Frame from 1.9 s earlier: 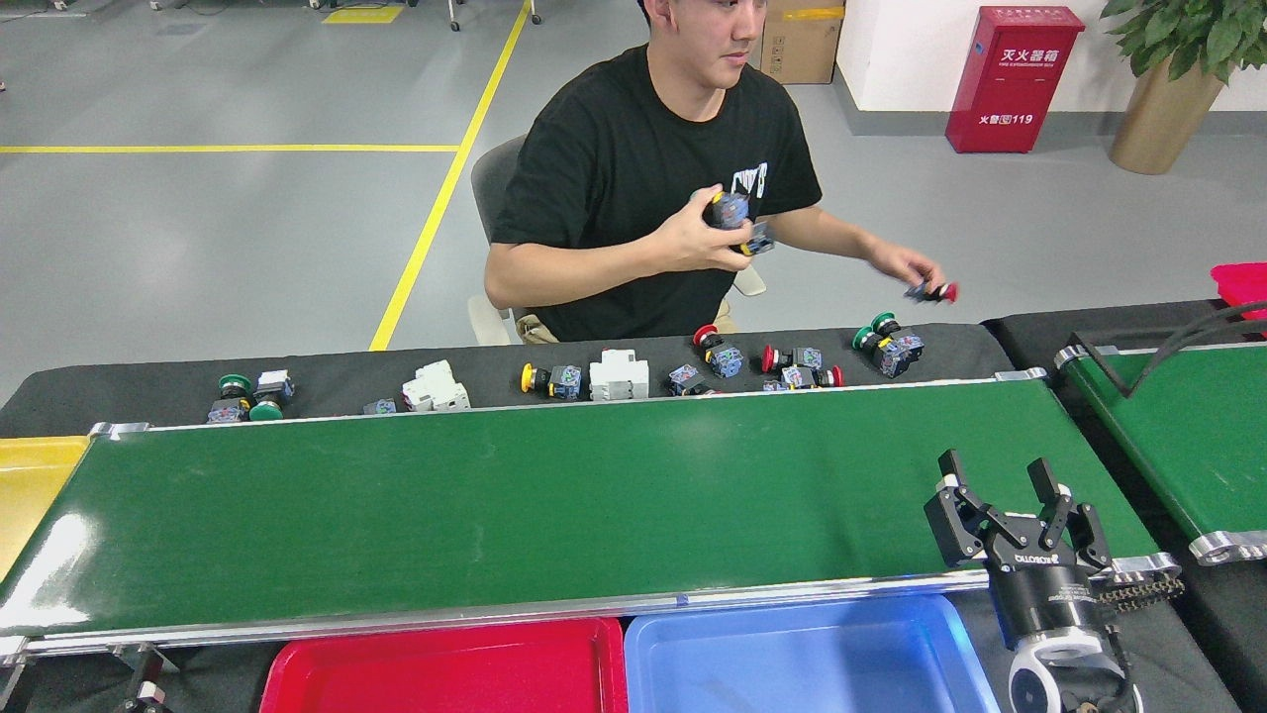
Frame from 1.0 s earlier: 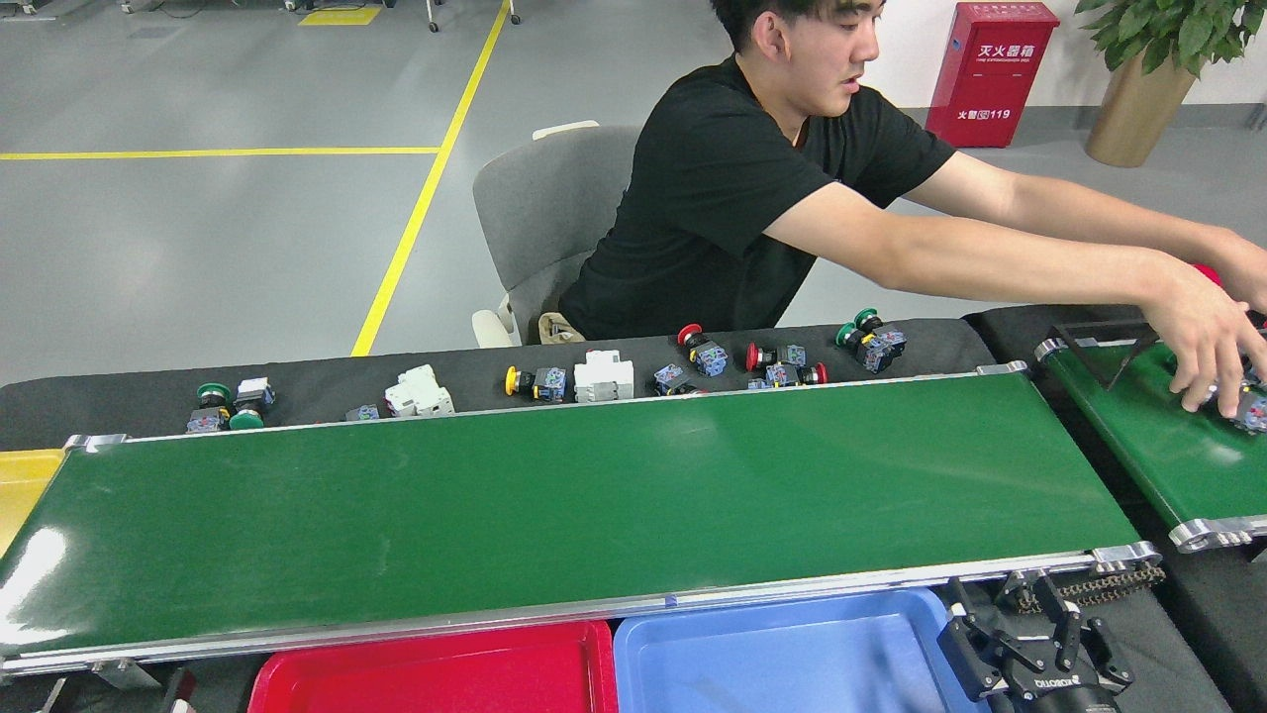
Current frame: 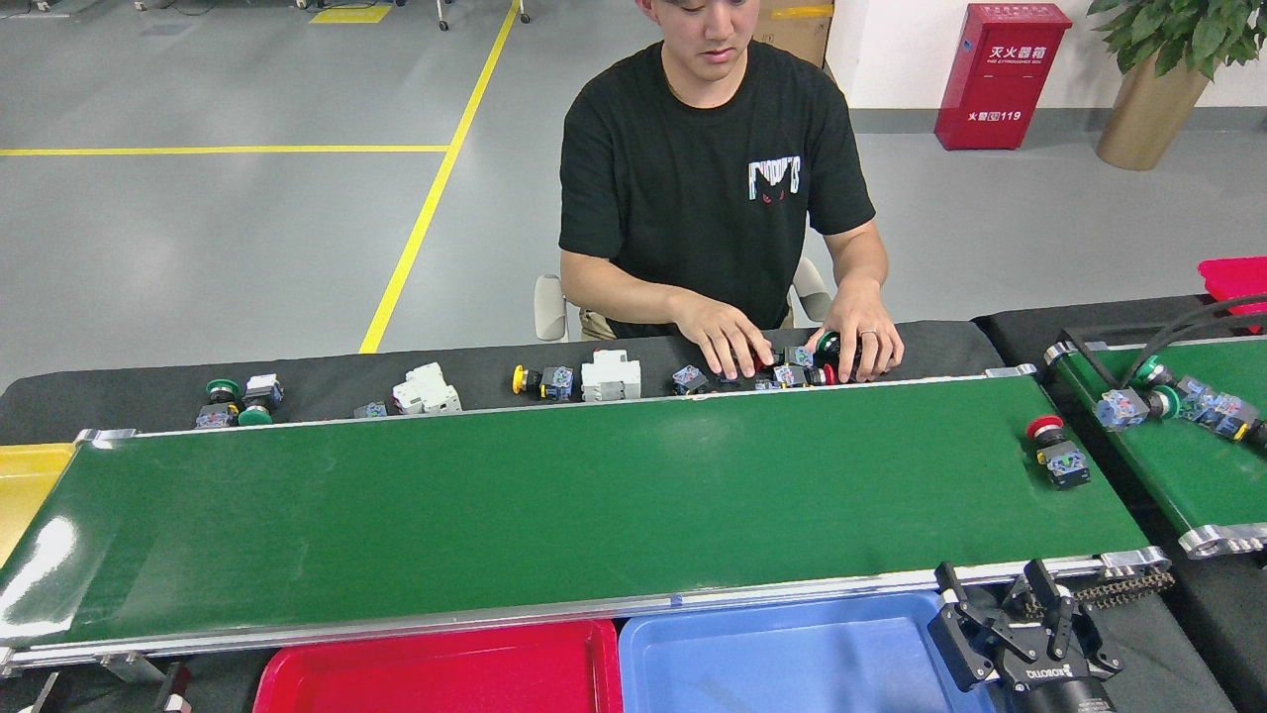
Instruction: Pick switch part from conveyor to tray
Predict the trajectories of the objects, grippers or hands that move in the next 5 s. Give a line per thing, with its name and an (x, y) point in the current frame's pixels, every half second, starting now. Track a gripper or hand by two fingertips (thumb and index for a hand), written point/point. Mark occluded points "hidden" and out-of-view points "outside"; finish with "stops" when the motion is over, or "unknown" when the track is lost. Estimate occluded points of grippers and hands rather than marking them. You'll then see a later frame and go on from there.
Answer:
red push button: (1055, 454) (1027, 459) (996, 463) (967, 467) (935, 466) (873, 475) hidden hidden hidden hidden hidden
red push button: (1247, 426) (1233, 464) (1152, 508) (1111, 527) (1074, 533) (1027, 534) (974, 532) (915, 529) (866, 530) (829, 535) (741, 546)
green mushroom button: (1136, 406) (1063, 404) (1029, 412) (1005, 422) (973, 427) (929, 427) (879, 426) (823, 428) (777, 430) (741, 431) (702, 435)
small green push button: (1184, 392) (1154, 418) (1074, 446) (1034, 457) (1004, 456) (960, 457) (911, 454) (855, 452) (808, 454) (773, 460) (733, 465)
red push button: hidden (772, 358) (770, 355) (752, 333) hidden hidden (1152, 392) (1093, 419) (992, 448) (945, 458) (906, 463)
red push button: (788, 358) (805, 357) (803, 356) (838, 322) hidden hidden (1172, 406) (1142, 404) (1070, 434) (1009, 464) (966, 472)
small green push button: (841, 353) (827, 351) (822, 351) (853, 322) hidden hidden (1198, 362) (1162, 370) (1121, 395) (1050, 446) (1003, 459)
small green push button: (857, 345) (843, 343) (838, 344) (865, 318) hidden hidden (1222, 355) (1181, 360) (1138, 378) (1116, 407) (1047, 443)
white circuit breaker: (612, 376) (613, 376) (615, 376) (622, 375) (626, 374) (622, 375) (612, 376) (596, 380) (624, 378) (717, 350) (1059, 338)
white circuit breaker: (426, 392) (427, 392) (429, 391) (438, 388) (444, 387) (438, 389) (428, 391) (410, 395) stops
green mushroom button: (218, 404) (219, 404) (223, 402) (234, 399) (241, 395) (235, 398) (221, 402) (199, 412) stops
green mushroom button: (261, 400) (263, 400) (265, 398) (275, 395) (281, 393) (275, 394) (262, 398) (242, 407) stops
yellow push button: (544, 380) (544, 380) (546, 380) (555, 379) (560, 378) (554, 379) (545, 380) (527, 384) stops
red push button: (376, 412) (378, 412) (380, 410) (388, 408) (394, 407) (389, 407) (377, 411) (359, 418) stops
red push button: (804, 376) (807, 376) (803, 376) (812, 378) (816, 378) (812, 378) (802, 377) (750, 372) (713, 368) (804, 347) (1139, 316)
yellow push button: (776, 386) (776, 386) (776, 386) (783, 388) (787, 388) (782, 388) (772, 387) (742, 382) (723, 377) hidden hidden
red push button: (693, 382) (693, 382) (694, 382) (703, 382) (709, 382) (703, 382) (693, 382) (679, 382) (684, 372) (783, 329) (1133, 295)
hand on the left: (768, 345)/(770, 364) (789, 338)/(795, 364) (769, 345)/(785, 358) (761, 322)/(769, 360) (1096, 365)/(1109, 399) (1135, 375)/(1141, 407) (816, 334)/(814, 359) (659, 339)/(645, 365) (664, 355)/(663, 388) (755, 326)/(763, 350) (1113, 294)/(1110, 334)
hand on the right: (812, 347)/(843, 378) (799, 334)/(840, 361) (783, 329)/(831, 367) (820, 299)/(864, 344) (1118, 334)/(1143, 340) outside (812, 311)/(843, 356) (754, 332)/(774, 369) (685, 344)/(718, 383) (768, 318)/(796, 357) (1095, 282)/(1146, 330)
robot's left gripper: (84, 680)/(190, 674) (79, 678)/(187, 672) (80, 677)/(187, 671) (88, 666)/(194, 661) (89, 663)/(195, 658) (74, 673)/(182, 667) (73, 676)/(181, 669) (55, 695)/(166, 686) (32, 711)/(146, 700) (44, 701)/(157, 691) (46, 698)/(158, 688)
robot's right gripper: (1032, 565)/(949, 568) (1040, 560)/(956, 560) (1052, 514)/(969, 503) (1037, 496)/(956, 482) (948, 468)/(940, 467) (754, 492)/(752, 493) (562, 588)/(503, 668) (838, 575)/(753, 575) (887, 579)/(800, 574) (855, 539)/(813, 537) (788, 536)/(786, 537)

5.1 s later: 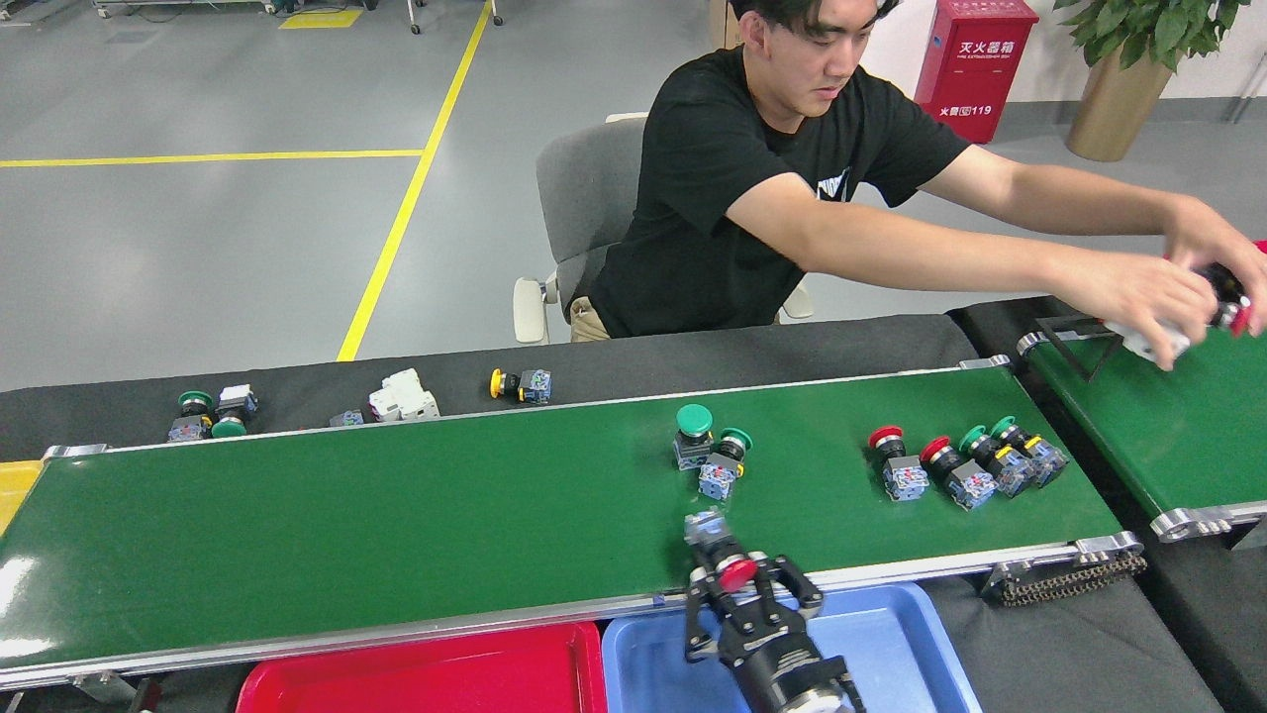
red push button: (719, 549) (475, 691) hidden hidden hidden hidden hidden hidden hidden hidden hidden
green mushroom button: (693, 436) (660, 440) (609, 445) (557, 450) (524, 454) (494, 455) (448, 456) (389, 452) (350, 455) (325, 456) (318, 446)
small green push button: (725, 465) (692, 469) (642, 473) (591, 478) (559, 480) (530, 481) (484, 480) (414, 483) (413, 517) (461, 679) (475, 692)
red push button: (897, 463) (864, 468) (816, 470) (765, 472) (733, 476) (708, 477) (649, 519) (514, 652) hidden hidden hidden
red push button: (958, 473) (925, 477) (875, 477) (824, 478) (795, 482) (770, 478) (724, 476) (663, 477) (631, 488) (606, 493) (593, 495)
small green push button: (996, 459) (965, 465) (917, 464) (866, 466) (835, 472) (807, 474) (762, 476) (702, 477) (672, 488) (646, 495) (634, 498)
small green push button: (1029, 452) (998, 456) (948, 456) (898, 456) (868, 460) (840, 466) (796, 469) (734, 468) (706, 478) (681, 487) (668, 490)
white circuit breaker: (1150, 337) (1180, 386) (1107, 391) (1043, 419) (1019, 434) (993, 442) (950, 443) (886, 436) (862, 446) (843, 457) (837, 469)
white circuit breaker: (404, 398) (407, 397) (393, 401) (381, 405) (423, 395) (651, 337) (897, 257) (1040, 195) (1216, 322) (1226, 369) (1206, 401)
green mushroom button: (192, 416) (194, 414) (178, 422) (190, 427) (337, 413) (398, 398) (492, 352) (746, 240) (1084, 360) (1095, 383) (1050, 418)
green mushroom button: (236, 410) (238, 408) (222, 416) (228, 421) (355, 414) (410, 400) (506, 350) (753, 225) (1118, 360) (1145, 402) (1088, 441)
yellow push button: (523, 384) (524, 385) (511, 387) (499, 390) hidden hidden (881, 254) (1009, 212) (1200, 302) (1229, 335) (1215, 364)
red push button: (354, 420) (355, 420) (341, 425) (332, 428) (348, 422) hidden (500, 369) (777, 248) (1153, 359) (1152, 347) (1140, 377)
red push button: (1227, 309) hidden (1173, 380) (1100, 388) (1081, 412) (1056, 432) (1010, 446) (944, 440) (921, 449) (902, 462) (898, 476)
yellow push button: hidden hidden (1182, 359) (1112, 367) (1104, 392) (1079, 413) (1029, 428) (962, 422) (939, 433) (924, 445) (919, 460)
red push button: (1225, 289) hidden (1208, 339) (1129, 343) (1111, 363) (1098, 376) (1056, 395) (973, 396) (950, 405) (936, 417) (933, 432)
hand on the left: (1208, 287)/(1202, 333) (1112, 333)/(1121, 363) (694, 309)/(667, 330) (256, 390)/(167, 410) (369, 403)/(325, 429) (435, 405)/(390, 419) (516, 350)/(505, 371) (740, 219)/(785, 239) (1156, 336)/(1148, 370) (895, 233)/(891, 268) outside
hand on the right: (1180, 273)/(1239, 325) (1148, 297)/(1167, 310) (842, 272)/(857, 299) (465, 358)/(476, 409) (422, 377)/(411, 404) (642, 324)/(644, 349) (861, 254)/(895, 287) (1002, 175)/(1041, 225) (1171, 298)/(1238, 307) (1063, 193)/(1087, 215) outside
robot's left gripper: (46, 698)/(158, 688) (47, 698)/(159, 689) (46, 702)/(158, 692) (261, 572)/(351, 593) (436, 496)/(513, 529) (458, 481)/(529, 508) (446, 491)/(517, 514) (385, 479)/(439, 486) (406, 531)/(407, 531) (398, 670)/outside (199, 685)/(293, 689)
robot's right gripper: (734, 544)/(731, 545) (521, 663)/outside (804, 581)/(717, 588) (796, 525)/(711, 527) (776, 508)/(695, 511) (744, 476)/(723, 476) (671, 482)/(666, 483) (563, 627)/(490, 699) (629, 598)/(552, 652) (857, 603)/(772, 610) (770, 506)/(693, 533)

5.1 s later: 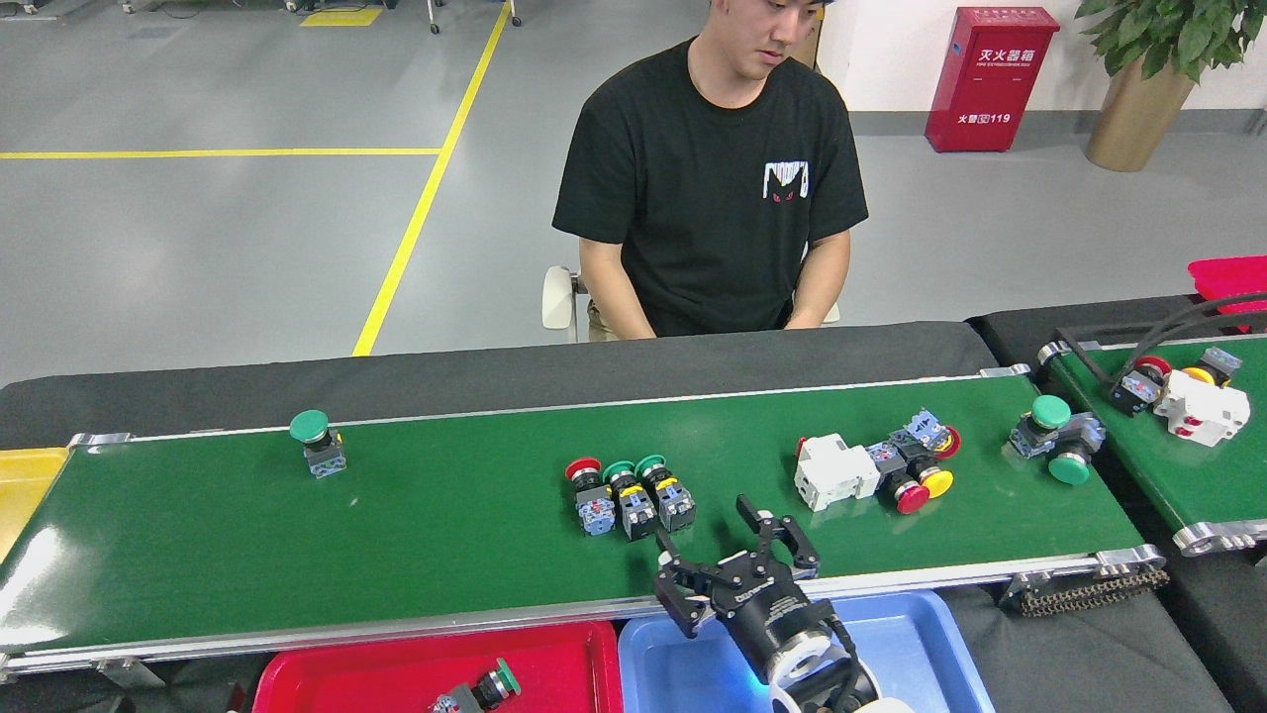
green mushroom button: (317, 444) (294, 438) (303, 418) (183, 457) (101, 489) hidden hidden (10, 465) hidden hidden (2, 499)
small green push button: (477, 691) (485, 686) (508, 672) (457, 691) (420, 705) hidden hidden (436, 702) (438, 699) (440, 699) (452, 690)
red push button: (590, 495) (558, 493) (541, 493) (448, 516) (337, 553) (240, 591) (213, 591) (241, 554) (212, 553) (168, 557) (139, 544)
small green push button: (631, 499) (600, 497) (584, 497) (496, 586) (459, 697) hidden hidden (487, 707) (495, 705) (497, 703) (507, 698)
small green push button: (665, 491) (635, 491) (622, 491) (526, 577) (485, 697) hidden hidden hidden hidden hidden hidden
white circuit breaker: (835, 471) (805, 475) (796, 481) (701, 476) (599, 484) (515, 499) (493, 505) (514, 499) (486, 502) (443, 507) (422, 503)
white circuit breaker: (1202, 408) (1179, 447) (1159, 500) (1046, 471) (930, 444) (844, 436) (833, 451) (869, 479) (845, 487) (810, 493) (809, 498)
green mushroom button: (1039, 426) (1002, 430) (1005, 445) (900, 423) (791, 410) (706, 409) (691, 420) (723, 433) (698, 439) (659, 444) (642, 437)
green mushroom button: (1075, 450) (1037, 451) (1043, 471) (935, 443) (825, 426) (742, 424) (727, 436) (759, 453) (736, 459) (697, 463) (682, 459)
yellow push button: (1212, 370) (1163, 385) (1193, 432) (1074, 413) (945, 402) (858, 392) (849, 408) (891, 435) (869, 443) (833, 448) (822, 448)
red push button: (1138, 384) (1112, 416) (1114, 453) (1003, 422) (890, 401) (806, 395) (796, 408) (834, 429) (813, 436) (776, 440) (764, 444)
red push button: (897, 479) (867, 483) (859, 493) (762, 482) (660, 482) (577, 491) (556, 499) (577, 500) (549, 506) (507, 511) (485, 509)
yellow push button: (919, 463) (890, 467) (885, 481) (787, 466) (684, 466) (602, 473) (582, 482) (606, 486) (579, 490) (536, 495) (517, 494)
red push button: (932, 436) (904, 440) (901, 449) (800, 436) (694, 433) (612, 440) (593, 449) (619, 454) (593, 458) (552, 461) (533, 461)
robot's left gripper: (142, 705)/(243, 695) (178, 523)/(270, 520) (261, 445)/(340, 442) (132, 500)/(220, 485) outside/(40, 546) outside outside/(9, 518) (124, 613)/(209, 626) (56, 664)/(157, 653) (106, 596)/(199, 585) (115, 550)/(180, 537)
robot's right gripper: (737, 505)/(664, 536) (657, 479)/(591, 516) (608, 496)/(607, 496) (493, 589)/(442, 676) (574, 506)/(505, 561) (783, 484)/(703, 501) (789, 493)/(709, 510) (797, 496)/(716, 513) (784, 504)/(705, 520) (726, 458)/(651, 473) (689, 446)/(686, 447)

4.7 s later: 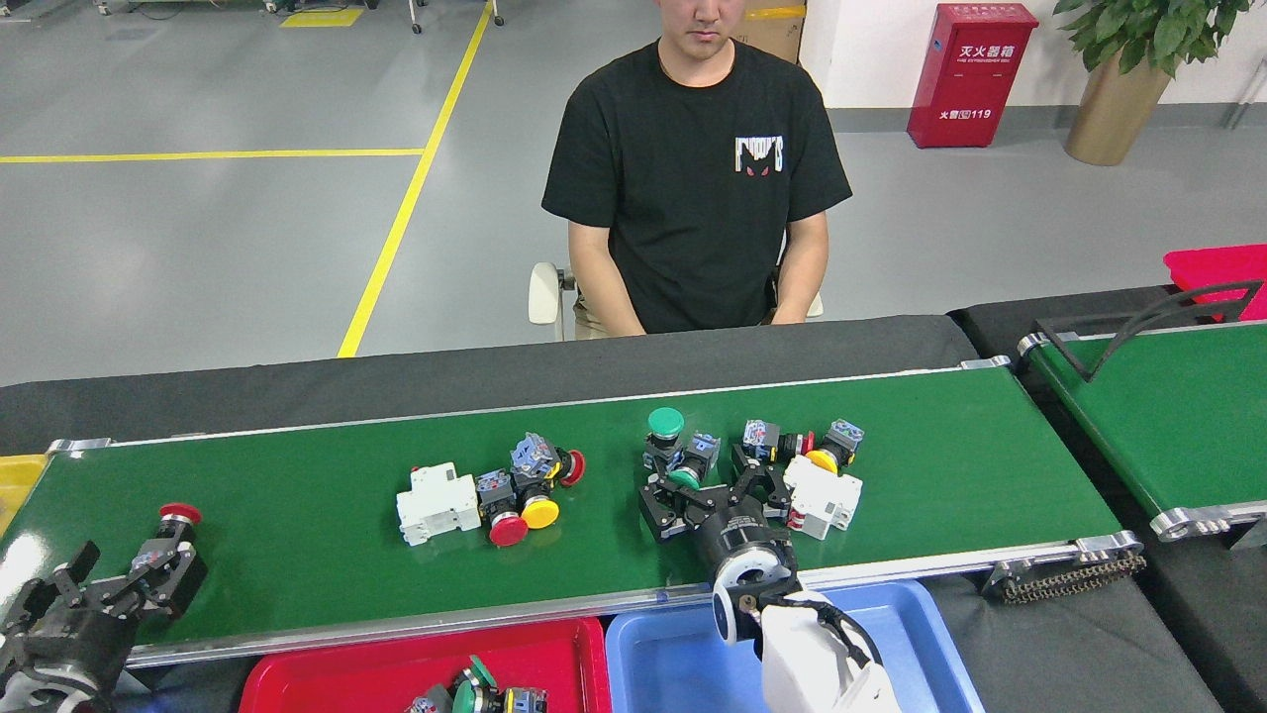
small green push button: (447, 693) (455, 687) (448, 693) (444, 695) (440, 699) (430, 703) (424, 705) hidden hidden hidden (457, 693)
red push button: (166, 545) (117, 545) (213, 636) (375, 681) (395, 692) (385, 700) (380, 701) (362, 707) (358, 709) (371, 705) (406, 688)
small green push button: (505, 699) (509, 697) (505, 699) (501, 701) (496, 706) (488, 709) (483, 709) (467, 711) (464, 711) (476, 710) (508, 703)
white circuit breaker: (437, 503) (407, 503) (356, 510) (305, 518) (246, 531) (186, 546) (133, 555) (57, 582) (29, 585) (115, 573) (372, 599)
white circuit breaker: (822, 497) (797, 499) (751, 504) (704, 510) (653, 516) (601, 522) (550, 529) (486, 543) (438, 552) (410, 555) (411, 543)
green mushroom button: (663, 440) (623, 434) (586, 436) (543, 442) (490, 450) (437, 459) (390, 467) (319, 483) (271, 492) (282, 465) (341, 422)
green mushroom button: (693, 463) (669, 459) (517, 583) (449, 658) (431, 675) (421, 682) (416, 683) (398, 691) (394, 693) (407, 688) (442, 671)
yellow push button: (835, 446) (809, 450) (768, 453) (724, 459) (674, 463) (623, 468) (576, 473) (514, 483) (469, 492) (443, 495) (449, 486)
red push button: (778, 442) (751, 446) (709, 449) (666, 455) (615, 461) (564, 466) (517, 471) (452, 484) (408, 494) (383, 496) (391, 482)
red push button: (501, 509) (470, 509) (421, 516) (370, 524) (311, 535) (254, 549) (200, 560) (132, 582) (111, 570) (208, 582) (273, 569)
yellow push button: (533, 493) (502, 495) (454, 502) (406, 508) (350, 519) (293, 533) (240, 543) (172, 564) (153, 563) (214, 530) (265, 493)
red push button: (548, 461) (517, 462) (470, 469) (422, 474) (366, 484) (309, 497) (257, 505) (190, 529) (181, 535) (226, 542) (263, 524)
robot's left gripper: (106, 552)/(194, 538) (128, 546)/(140, 544) (220, 622)/(249, 631) (247, 701)/outside outside outside/(86, 612) (50, 584)/(132, 586) (14, 609)/(102, 604) outside/(91, 585) (125, 559)/(137, 559) (396, 578)/(408, 586)
robot's right gripper: (729, 449)/(668, 459) (672, 452)/(671, 452) (560, 548)/(486, 607) (538, 586)/(463, 655) (808, 611)/(720, 620) (842, 592)/(754, 601) (855, 563)/(769, 573) (854, 536)/(771, 546) (851, 533)/(769, 545) (861, 527)/(779, 537) (919, 511)/(835, 513)

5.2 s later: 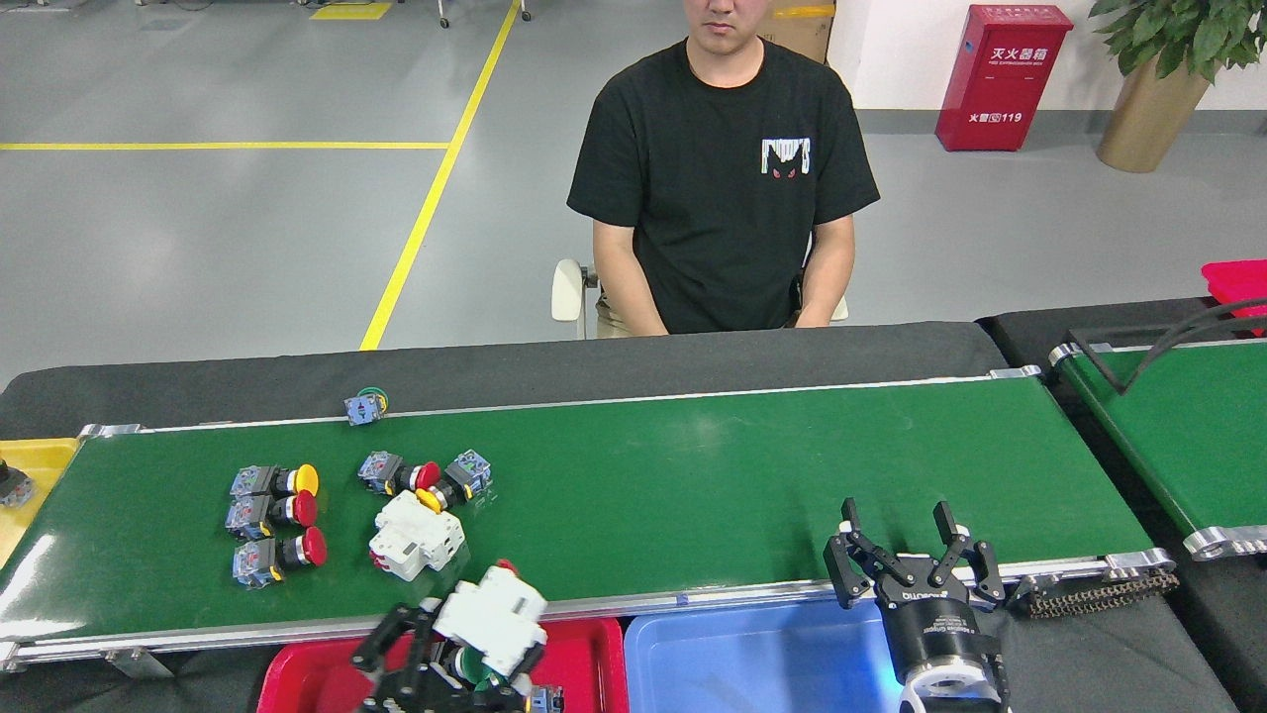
white circuit breaker: (491, 618) (696, 677) (740, 707) (761, 709) stops
white circuit breaker: (416, 537) (365, 541) (326, 543) (289, 543) (235, 549) (193, 551) (165, 547) (188, 527) (301, 517) (608, 613) (756, 660)
green mushroom button: (366, 406) (370, 388) (376, 387) (384, 385) (377, 386) (374, 386) (374, 386) (376, 386) (384, 384) stops
yellow push button: (455, 481) (408, 485) (371, 488) (338, 489) (289, 494) (247, 499) (216, 494) (204, 475) (181, 467) (142, 469) (106, 469)
red push button: (398, 475) (351, 479) (316, 481) (283, 481) (234, 486) (194, 490) (159, 489) (134, 483) (97, 481) (57, 486) (33, 488)
red push button: (279, 557) (226, 563) (188, 563) (152, 560) (97, 567) (55, 570) (20, 569) (2, 562) hidden hidden hidden
yellow push button: (275, 481) (226, 487) (191, 487) (159, 485) (109, 492) (69, 496) (31, 502) (2, 508) (4, 497) (4, 495) hidden
red push button: (271, 513) (220, 519) (184, 520) (151, 517) (99, 524) (57, 527) (23, 529) (3, 528) stops
robot's left gripper: (510, 606)/(524, 619) (667, 648)/outside (613, 625)/(695, 688) (151, 632)/(248, 645) (115, 599)/(200, 621) (132, 576)/(208, 592) (142, 558)/(201, 567) (195, 557)/(199, 557) (260, 530)/(263, 532) (654, 651)/(662, 662) (692, 631)/outside
robot's right gripper: (939, 506)/(854, 504) (993, 492)/(904, 493) (1022, 580)/(934, 589) (1042, 584)/(952, 592) (1042, 589)/(952, 597) (1037, 591)/(949, 600) (1034, 591)/(946, 601) (1034, 591)/(945, 601) (1035, 593)/(946, 602) (1055, 588)/(965, 595) (1058, 589)/(967, 596)

